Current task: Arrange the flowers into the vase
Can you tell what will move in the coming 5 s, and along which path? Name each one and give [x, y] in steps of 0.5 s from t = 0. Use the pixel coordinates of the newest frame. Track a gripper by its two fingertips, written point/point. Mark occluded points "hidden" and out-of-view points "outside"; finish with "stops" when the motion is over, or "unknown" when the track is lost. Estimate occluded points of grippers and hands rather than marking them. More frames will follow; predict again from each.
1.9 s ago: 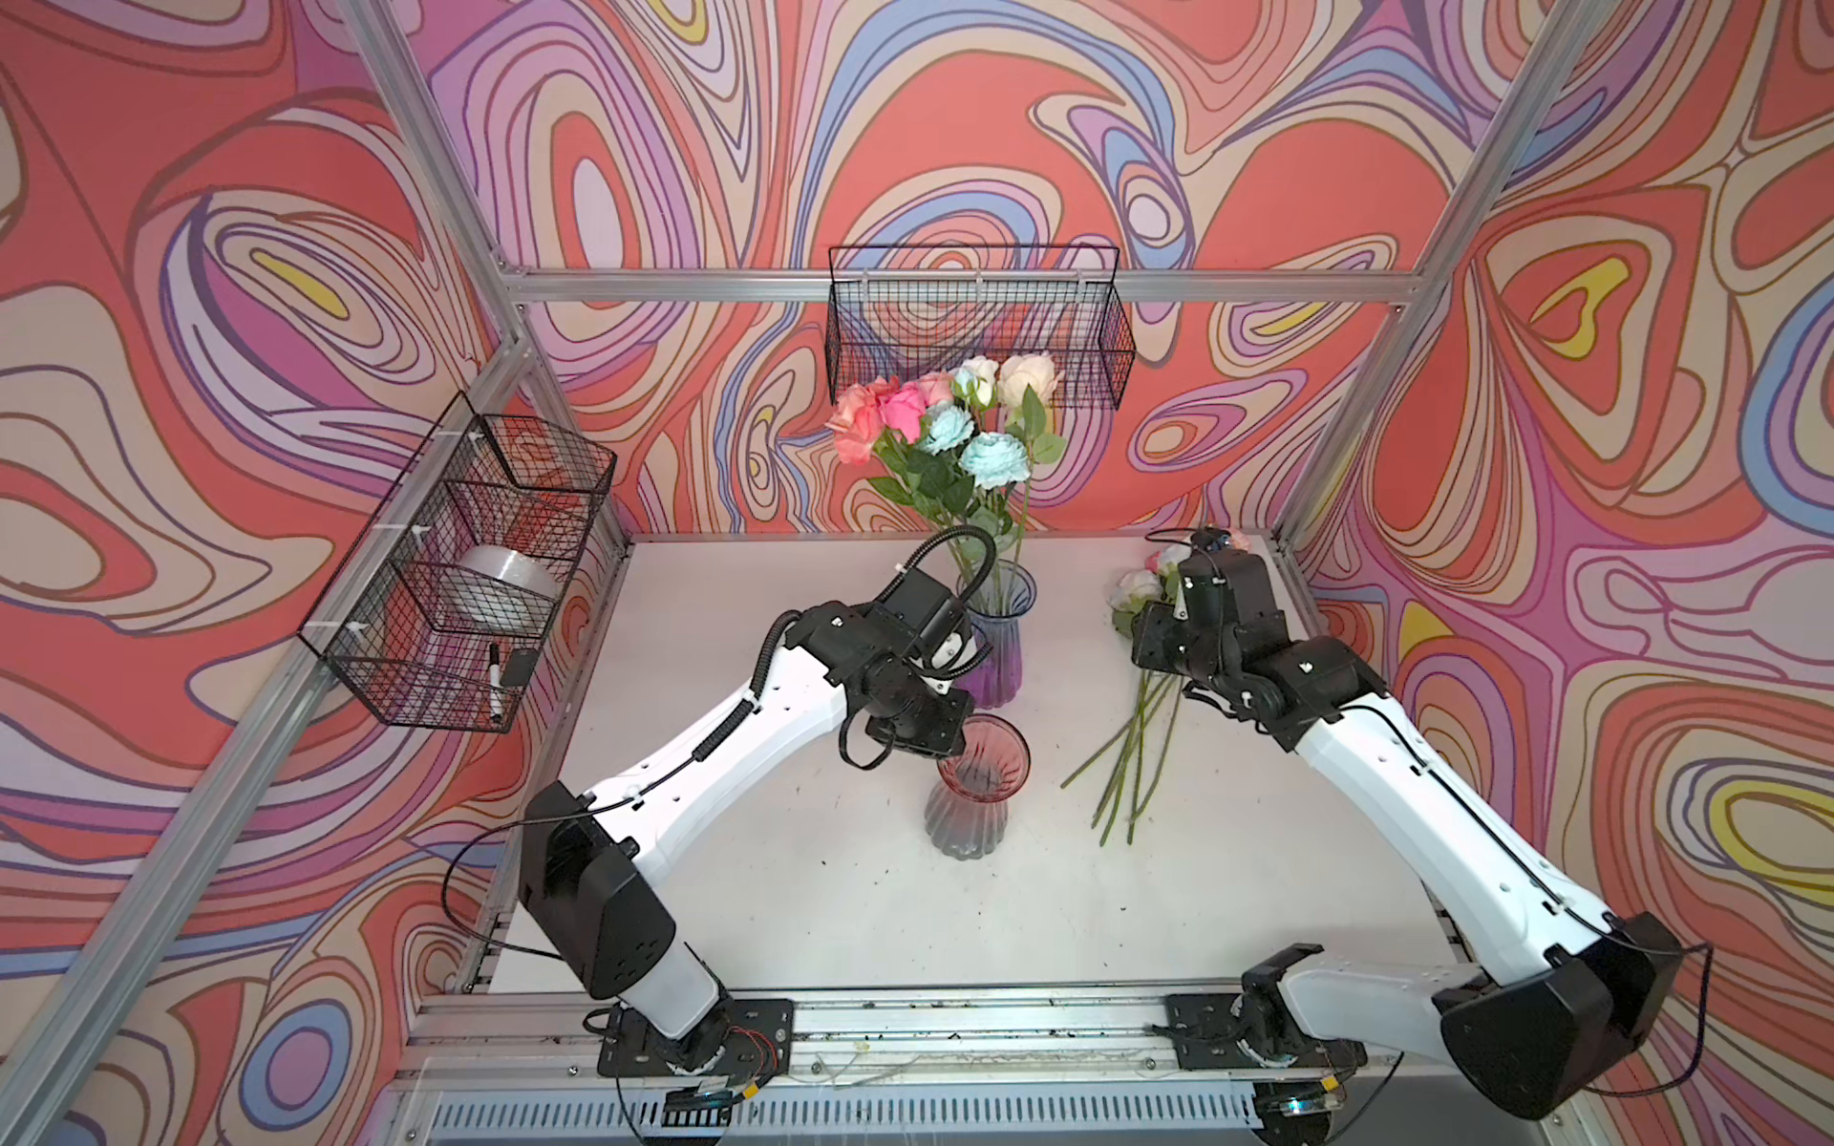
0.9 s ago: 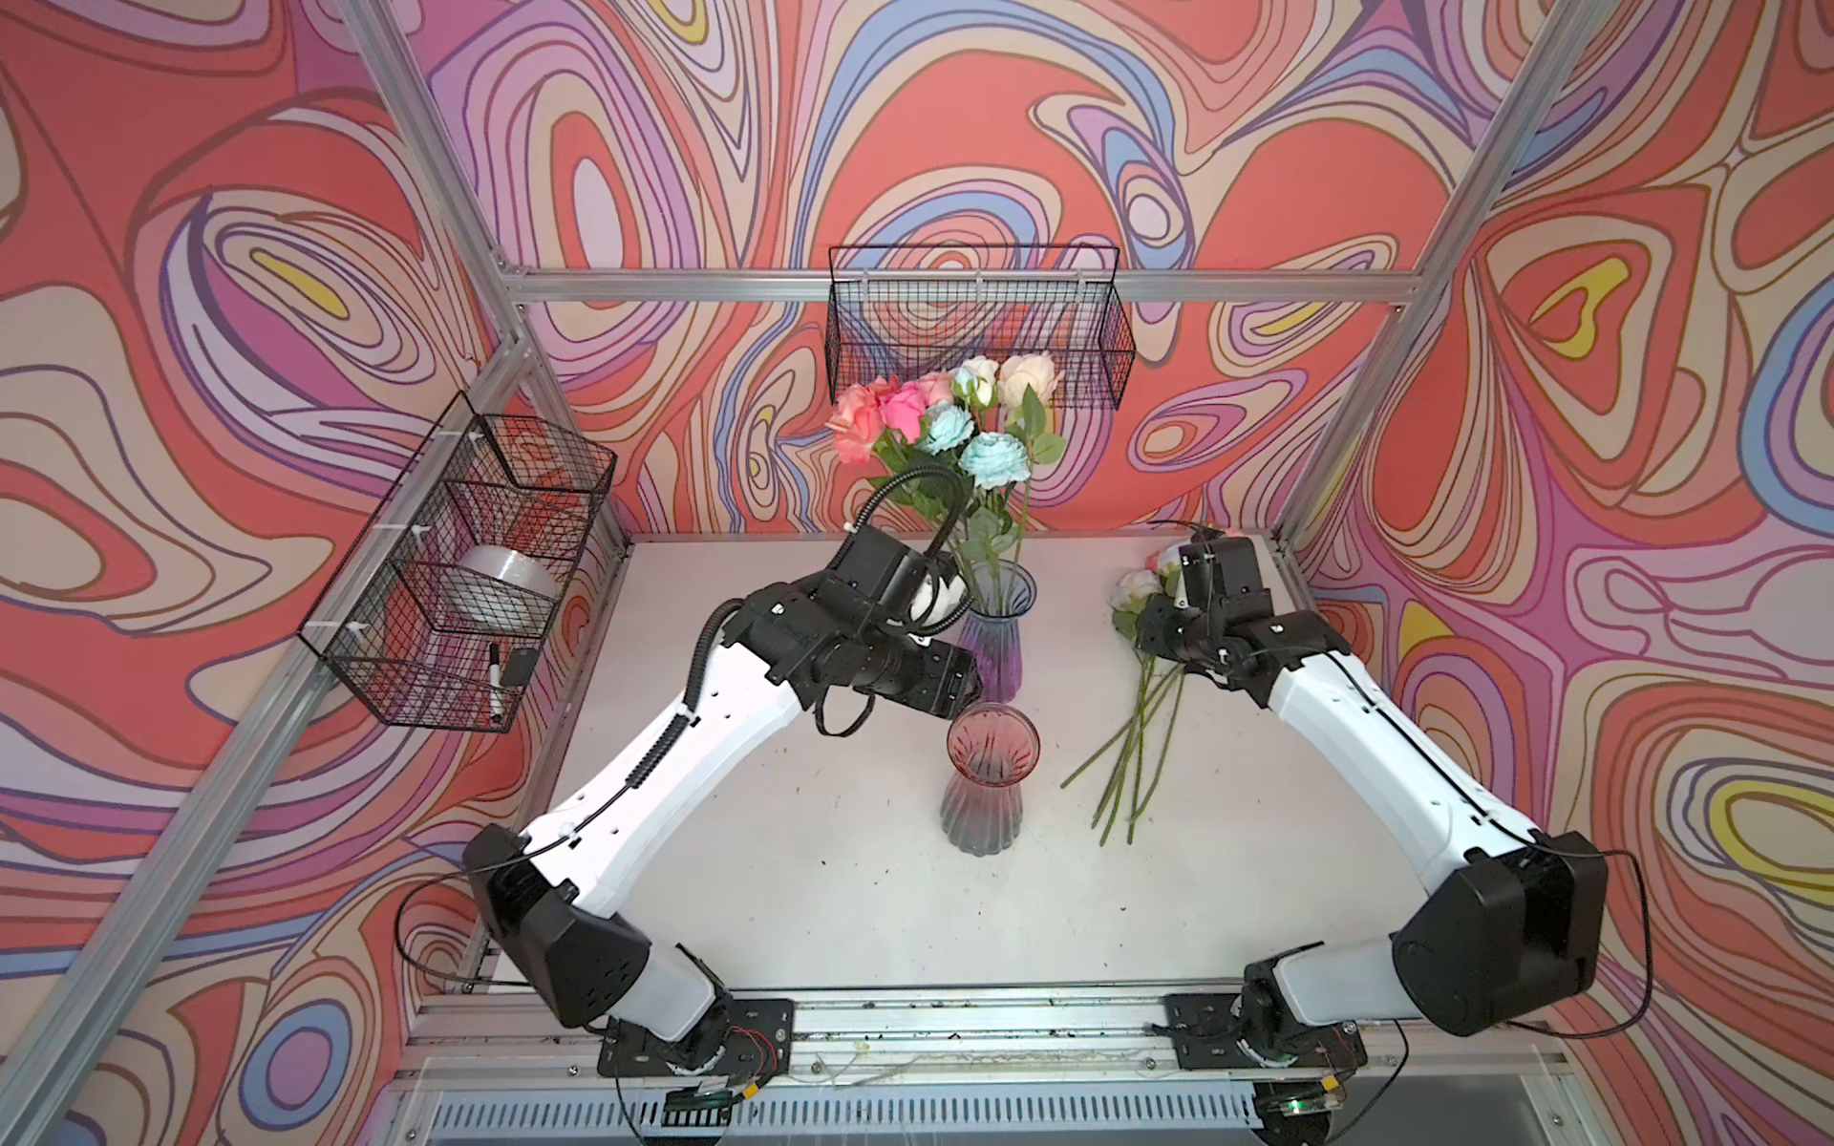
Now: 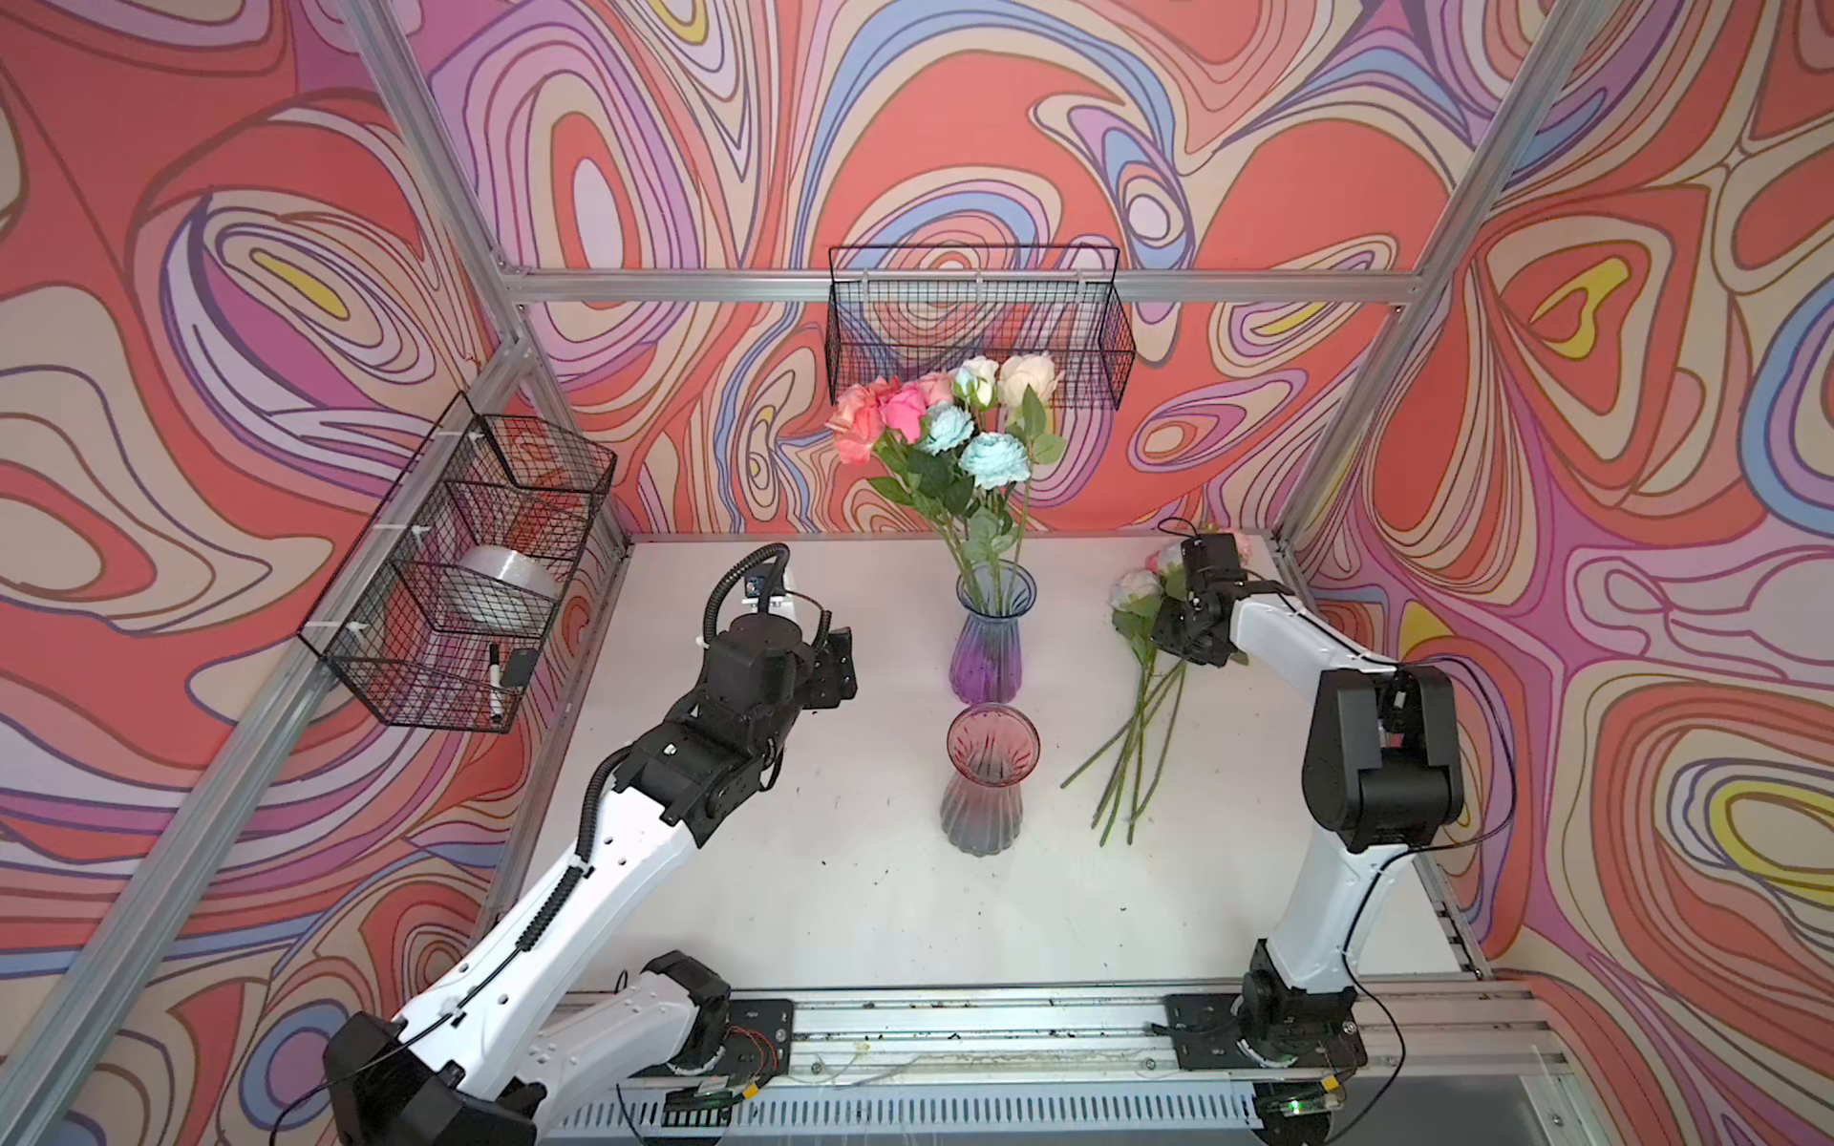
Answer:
white-blue rose: [1158, 682] [1158, 682] [1158, 682] [1158, 682] [1160, 636] [1186, 586] [1220, 500] [1144, 490] [1051, 534] [998, 614] [998, 623]
robot's left gripper: [779, 636]/[847, 632] [810, 645]/[872, 641] [810, 642]/[870, 637] [810, 642]/[870, 636] [810, 642]/[869, 636] [819, 636]/[876, 631] [862, 626]/[908, 642] [873, 623]/[915, 642] stops
robot's right gripper: [1166, 640]/[1176, 644] [1152, 626]/[1163, 631] [1154, 629]/[1161, 632] [1151, 633]/[1152, 633] [1159, 597]/[1159, 597] [1192, 535]/[1192, 535] [1208, 469]/[1208, 469] [1185, 379]/[1185, 379] [1034, 513]/[1034, 513] [980, 607]/[984, 605] [979, 625]/[995, 618]

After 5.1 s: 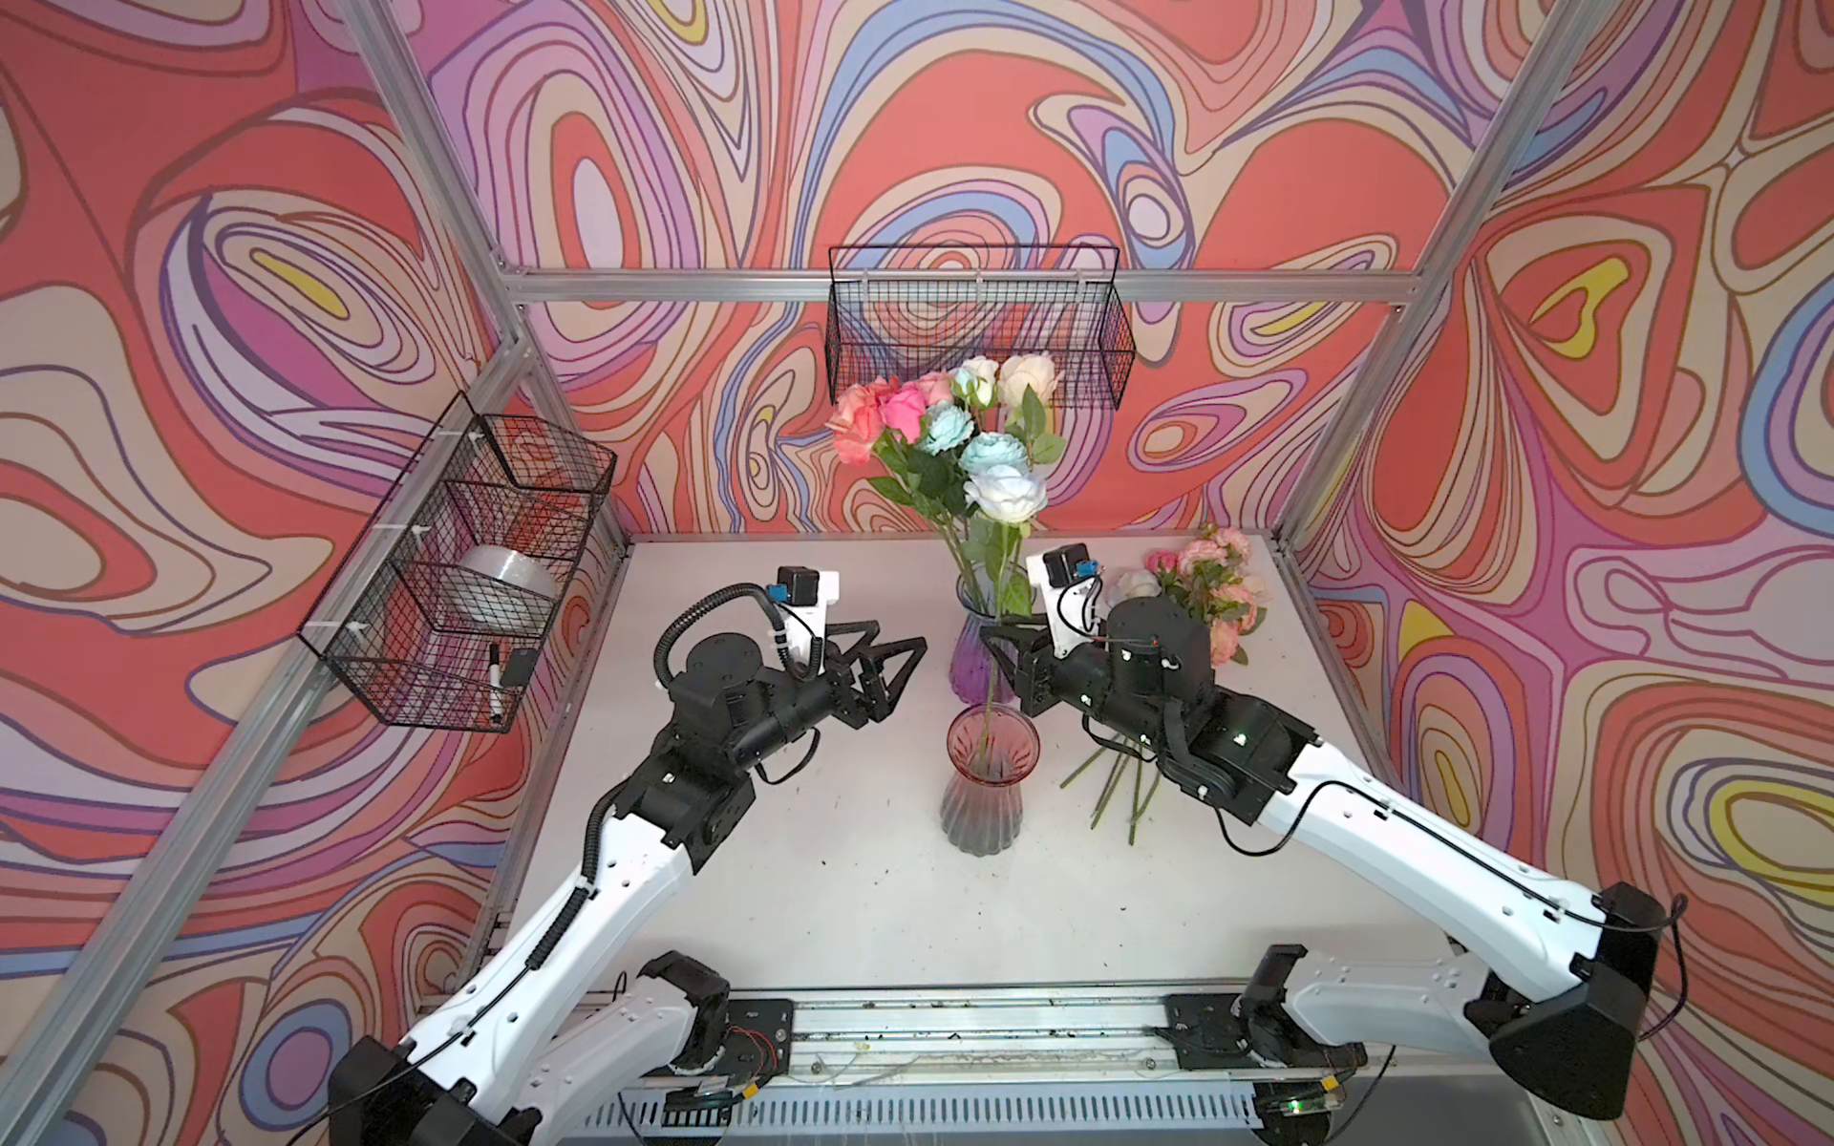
peach flower spray: [1178, 676] [1178, 676] [1178, 676] [1178, 676] [1178, 676] [1178, 676] [1178, 676] [1178, 676] [1179, 670] [1191, 618] [1207, 523]
robot's left gripper: [880, 627]/[923, 645] [880, 627]/[923, 645] [872, 622]/[917, 642] [868, 623]/[916, 642] [867, 629]/[916, 646] [869, 630]/[915, 645] [886, 635]/[926, 647] [909, 640]/[941, 651] [909, 639]/[941, 651] [905, 635]/[942, 652] [1001, 699]/[1046, 741]
robot's right gripper: [982, 631]/[1000, 623] [1006, 650]/[1027, 640] [1017, 652]/[1045, 641] [1059, 659]/[1095, 650] [1108, 668]/[1146, 669] [1165, 670]/[1178, 673] [1195, 657]/[1208, 665] [1173, 677]/[1184, 685] [1169, 677]/[1169, 677] [1192, 612]/[1192, 612] [1193, 542]/[1193, 542]

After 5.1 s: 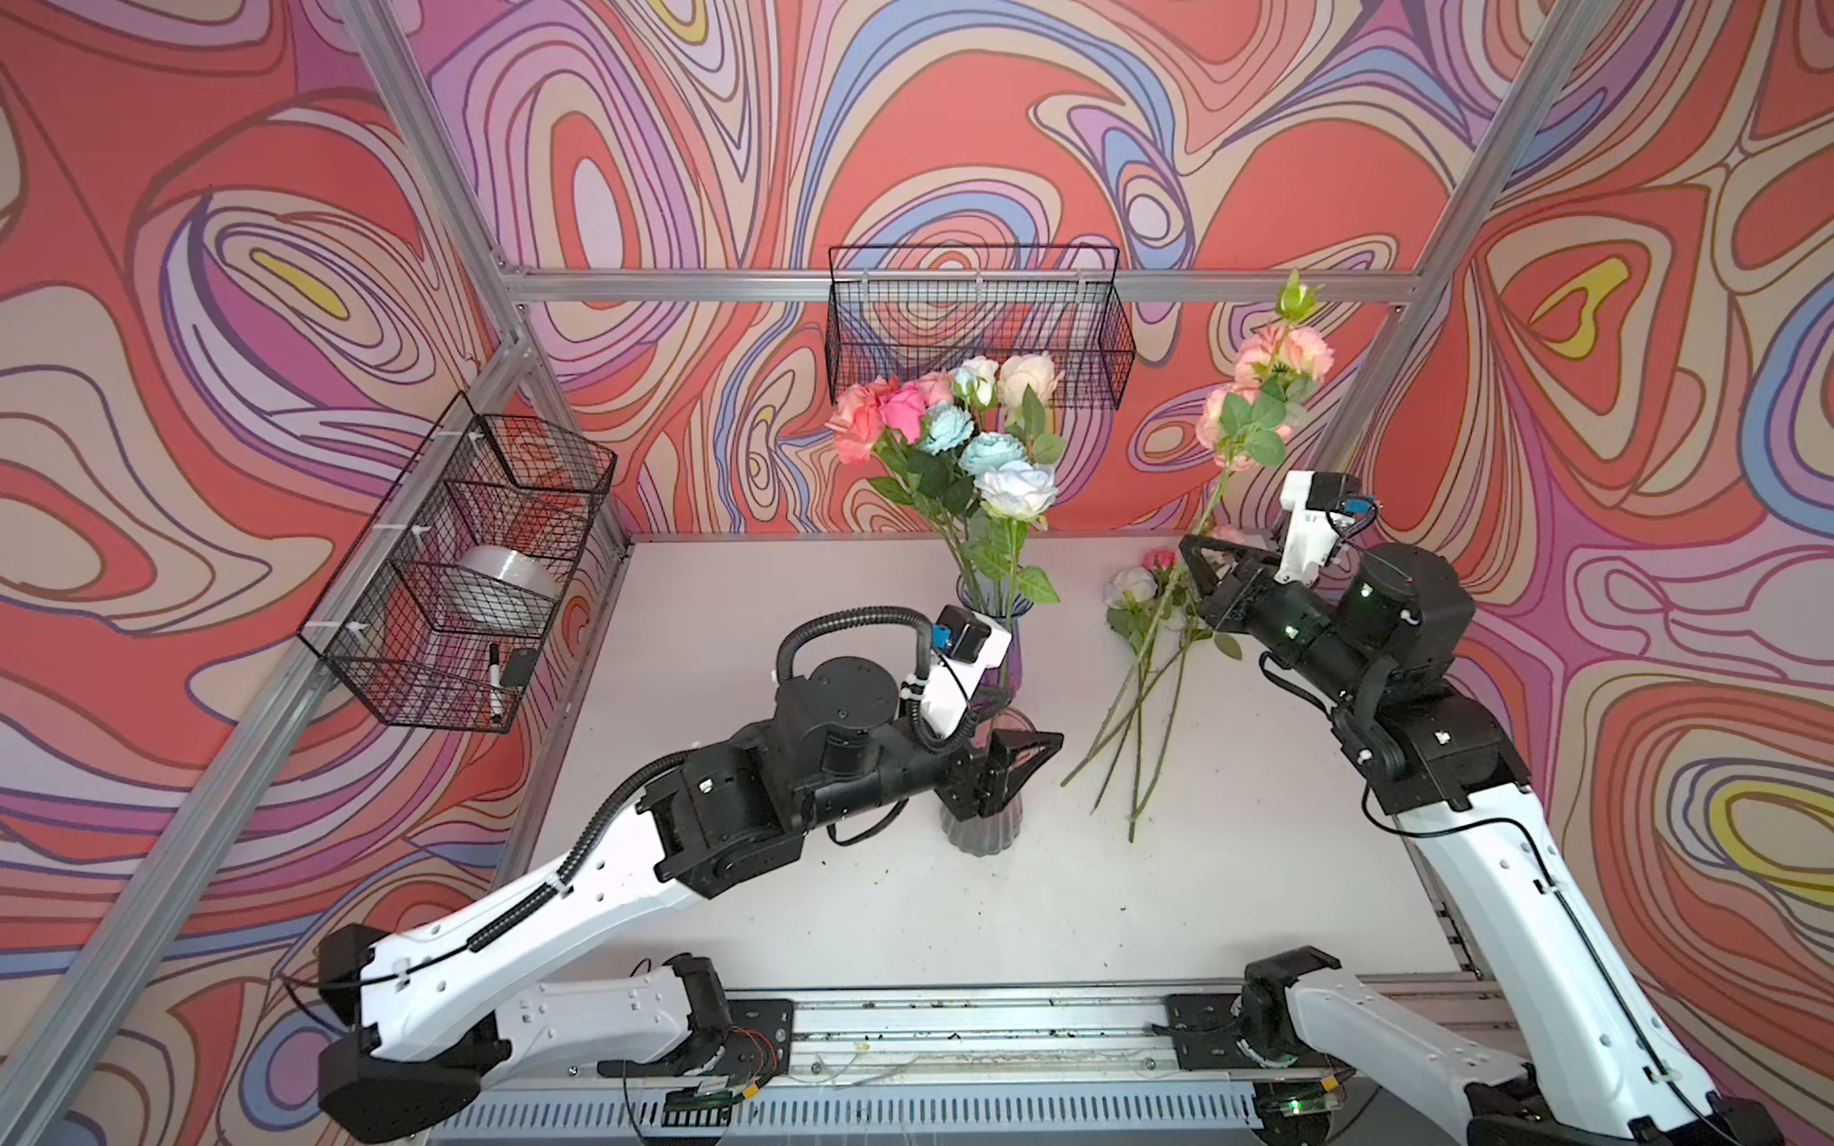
peach flower spray: [1209, 510] [1192, 505] [1187, 510] [1152, 484] [1045, 486] [996, 548] [960, 625] [943, 648] [930, 650] stops
robot's left gripper: [1013, 697]/[1058, 738] [1088, 654]/[1126, 684] [1146, 645]/[1157, 653] [1111, 624]/[1115, 626] [1017, 596]/[1020, 598] [999, 660]/[1002, 661] [977, 691]/[989, 695] [949, 705]/[992, 722] [920, 709]/[982, 736] [857, 726]/[921, 749] [747, 784]/[810, 773]
robot's right gripper: [1186, 540]/[1186, 540] [1167, 578]/[1167, 578] [1155, 594]/[1155, 594] [1171, 600]/[1182, 592] [1173, 599]/[1189, 599] [1163, 599]/[1181, 600] [1151, 602]/[1170, 604] [1148, 604]/[1168, 609] [1139, 607]/[1160, 614] [1122, 615]/[1144, 623] [1129, 635]/[1144, 641]

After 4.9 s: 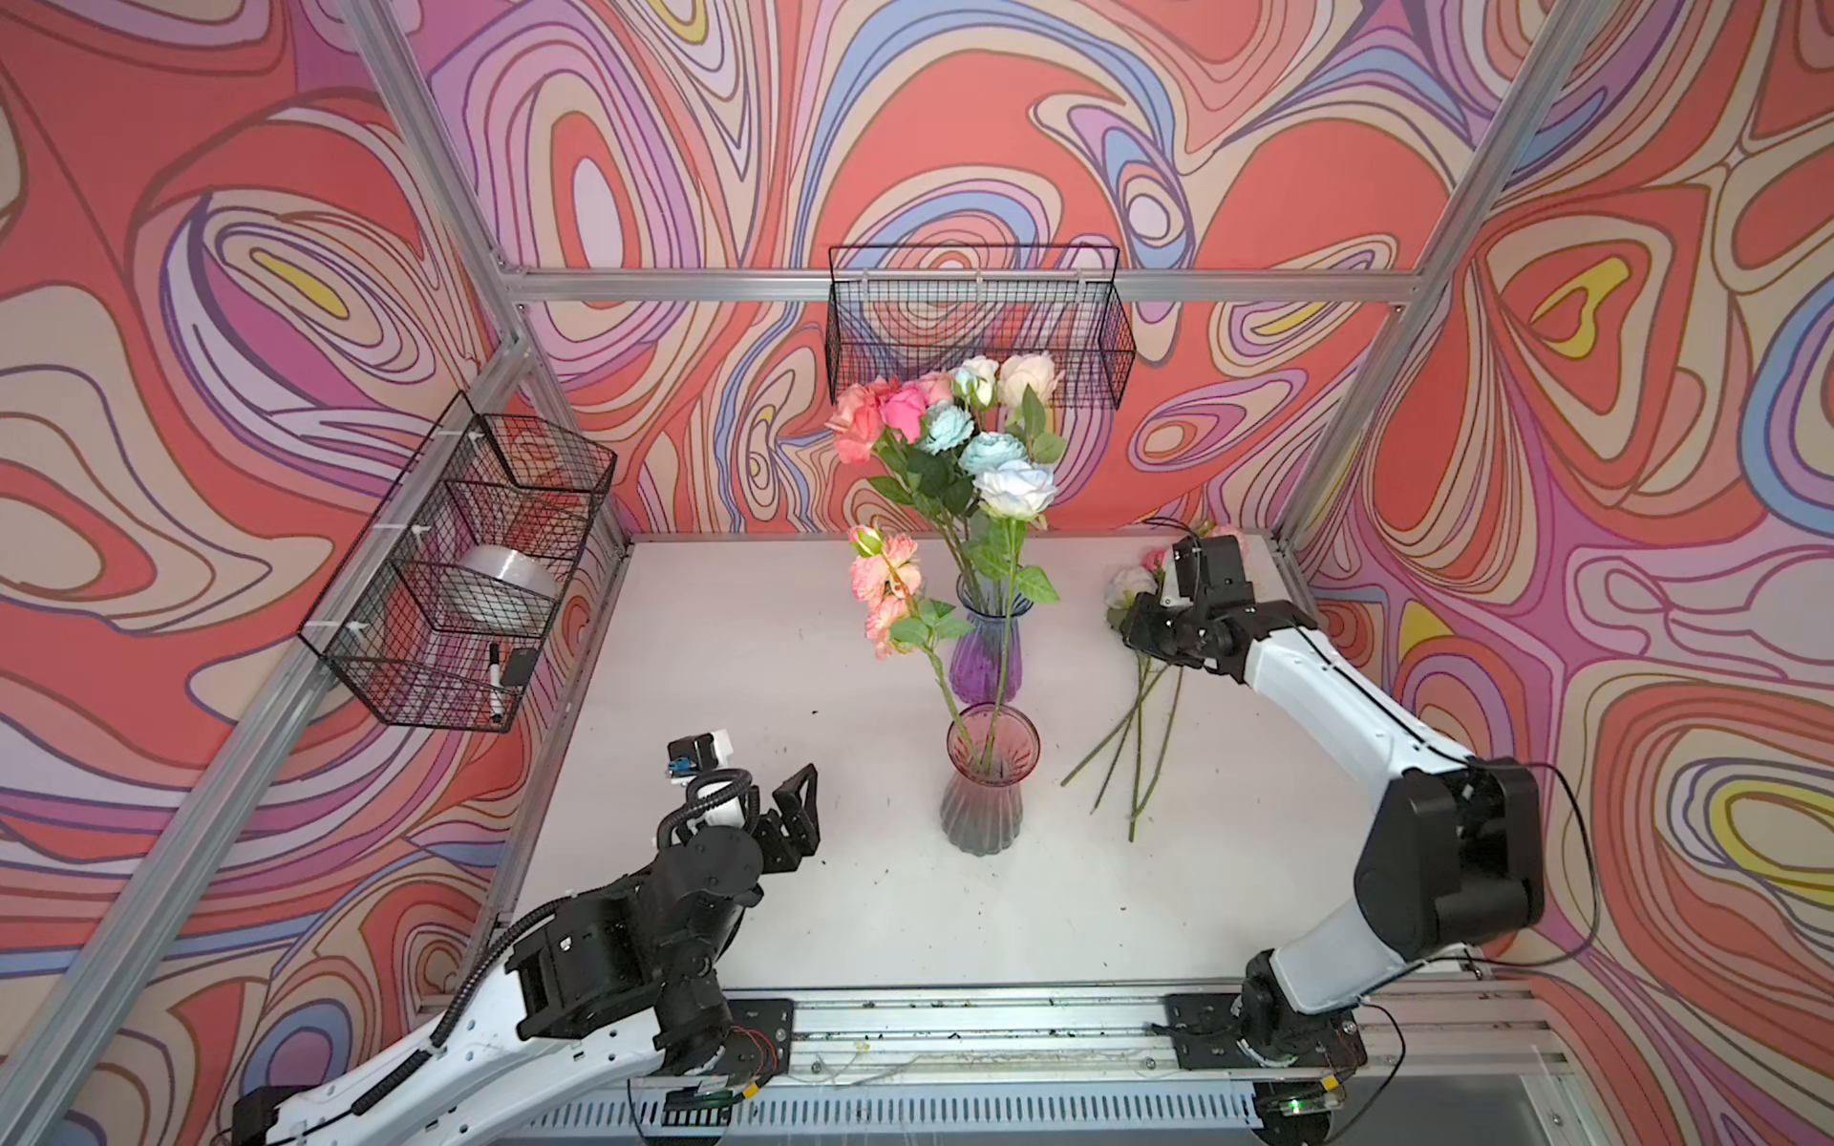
white-blue rose: [1138, 693] [1138, 693] [1138, 693] [1135, 682] [1151, 633] [1181, 569] [1182, 548] [1183, 527] [1179, 530] [1175, 533] [1119, 536]
robot's left gripper: [750, 778]/[813, 769] [783, 804]/[831, 779] [820, 800]/[863, 776] [825, 780]/[867, 756] [833, 753]/[875, 733] [855, 706]/[889, 707] [920, 699]/[952, 727] [1067, 673]/[1107, 704] [1132, 654]/[1160, 670] [1148, 655]/[1151, 656] [1062, 631]/[1065, 633]
robot's right gripper: [1123, 626]/[1141, 633] [1132, 675]/[1145, 680] [1134, 700]/[1138, 702] [1139, 695]/[1139, 695] [1148, 662]/[1148, 662] [1173, 604]/[1173, 604] [1158, 589]/[1158, 589] [1157, 605]/[1157, 605] [1154, 624]/[1154, 624] [1150, 627]/[1157, 622] [1180, 619]/[1195, 617]

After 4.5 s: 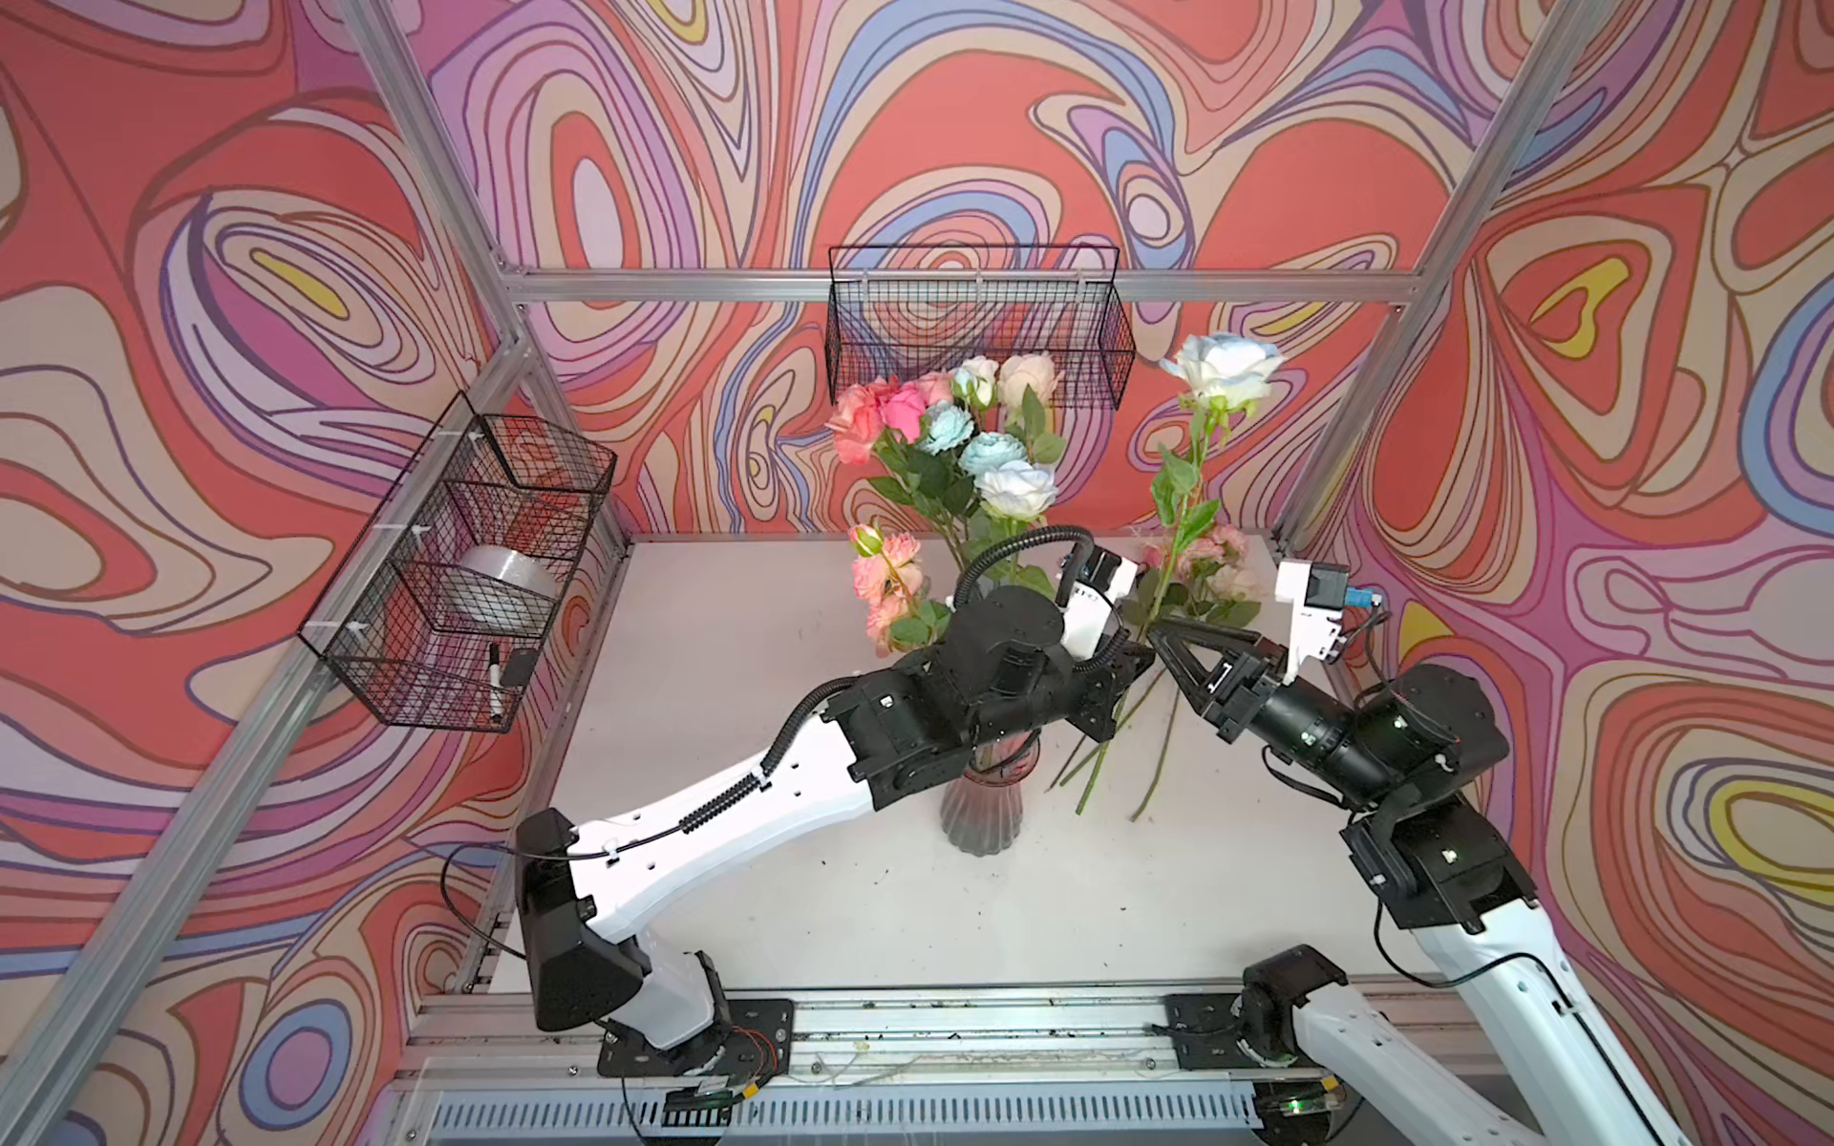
white-blue rose: [1003, 622] [1003, 622] [1003, 622] [1014, 636] [1026, 650] [997, 685] [1009, 685] stops
white-blue rose: [1175, 533] [1119, 536] [1063, 539] [1047, 570] [1029, 605] [1040, 650] stops
robot's left gripper: [1148, 655]/[1151, 656] [1062, 631]/[1065, 633] [1044, 638]/[1048, 640] [1028, 683]/[1031, 685] [1004, 700]/[1008, 702] [995, 711]/[1004, 715] [985, 703]/[1002, 712] [957, 694]/[983, 708] [855, 743]/[879, 755] [881, 850]/[905, 857] [926, 849]/[948, 855]
robot's right gripper: [1150, 627]/[1157, 622] [1180, 619]/[1195, 617] [1169, 622]/[1185, 621] [1165, 625]/[1181, 625] [1168, 632]/[1187, 634] [1169, 634]/[1189, 636] [1173, 633]/[1194, 634] [1162, 633]/[1184, 638] [1154, 650]/[1175, 659] [1193, 662]/[1214, 674] [1179, 669]/[1196, 678]

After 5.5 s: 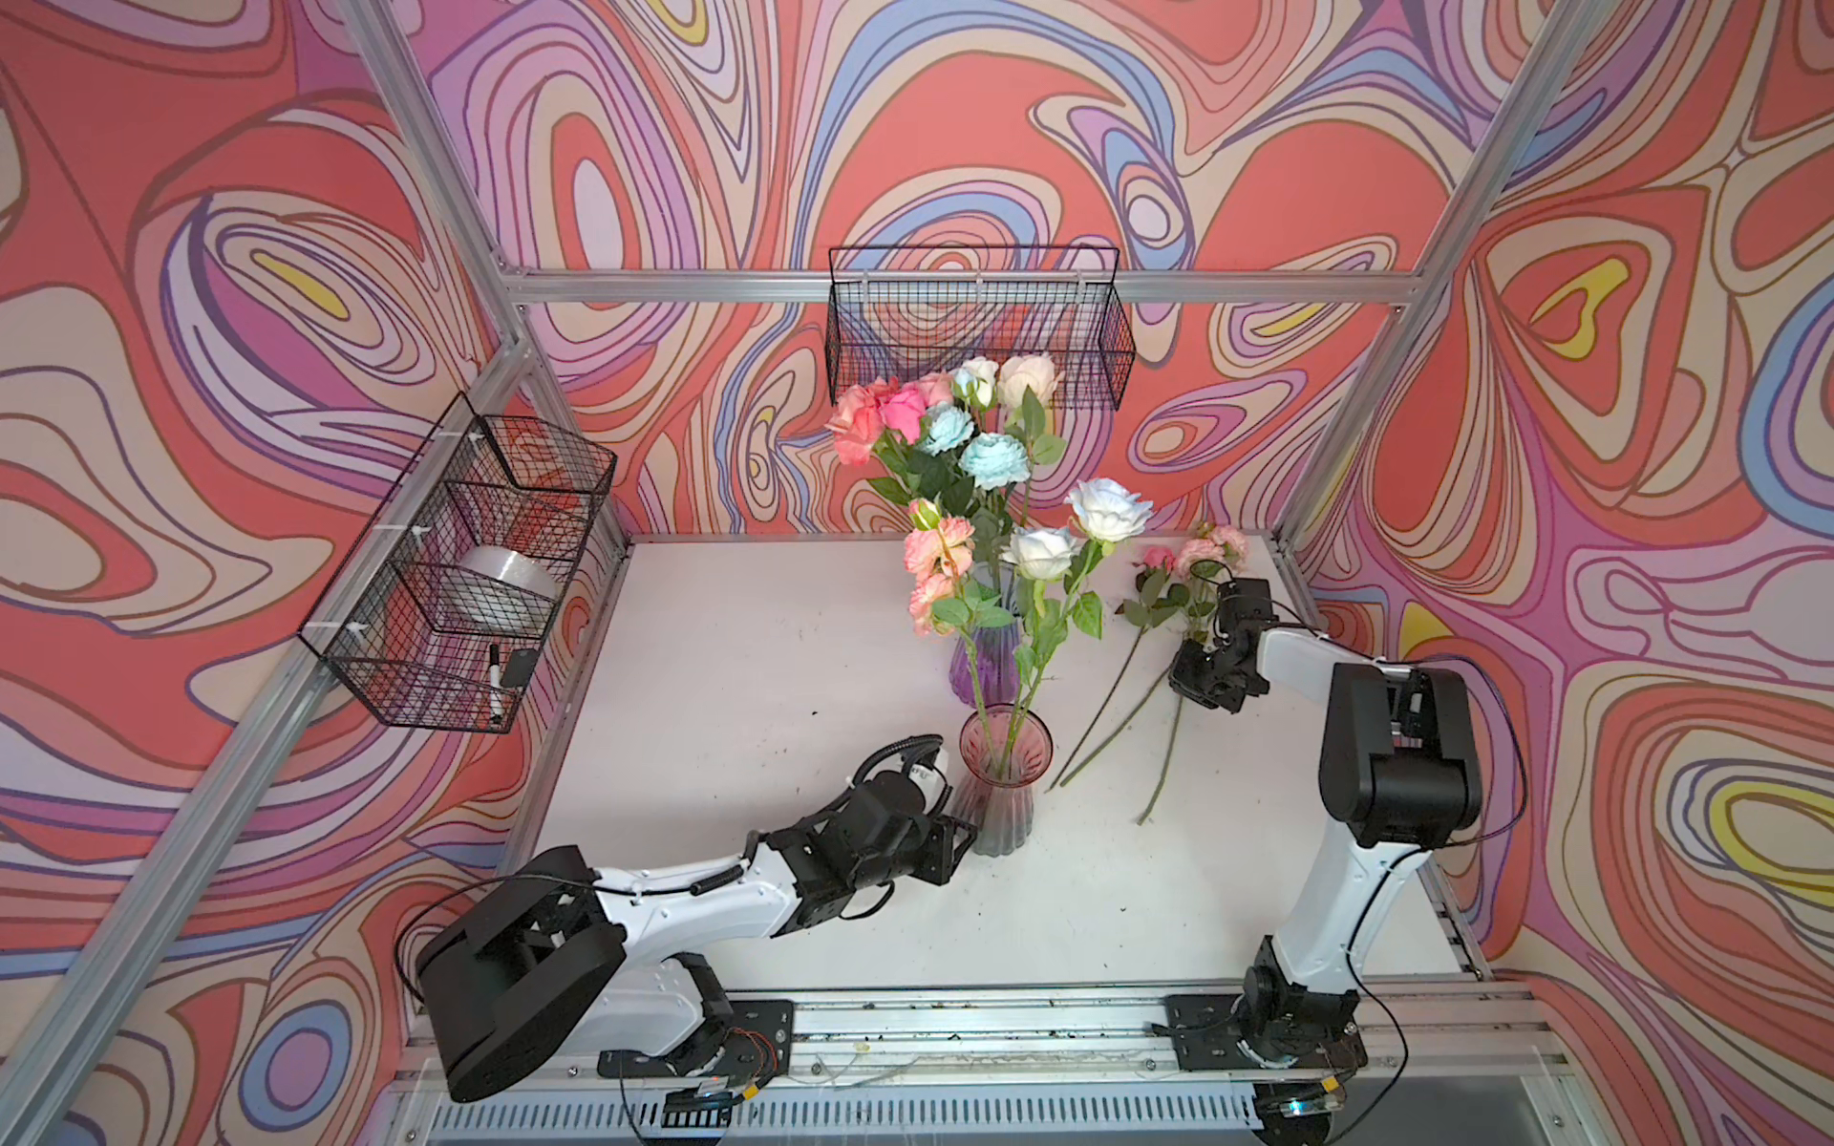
pale pink flower spray: [1192, 656] [1203, 642] [1244, 564] [1318, 455] [1331, 389] [1334, 364] [1315, 366] [1270, 363] [1225, 360] [1184, 397] [1151, 493]
robot's left gripper: [954, 826]/[975, 832] [934, 810]/[959, 818] [874, 780]/[908, 795] [887, 706]/[945, 745] [991, 655]/[1035, 693] [1132, 628]/[1170, 663] [1197, 610]/[1224, 632] [1207, 630]/[1209, 633] [1122, 612]/[1125, 615] [1087, 621]/[1089, 623] [1056, 685]/[1058, 687]
robot's right gripper: [1176, 687]/[1181, 690] [1190, 667]/[1190, 667] [1216, 614]/[1216, 614] [1238, 555]/[1238, 555] [1228, 555]/[1228, 555] [1224, 557]/[1224, 557] [1210, 568]/[1210, 568] [1195, 578]/[1200, 572] stops

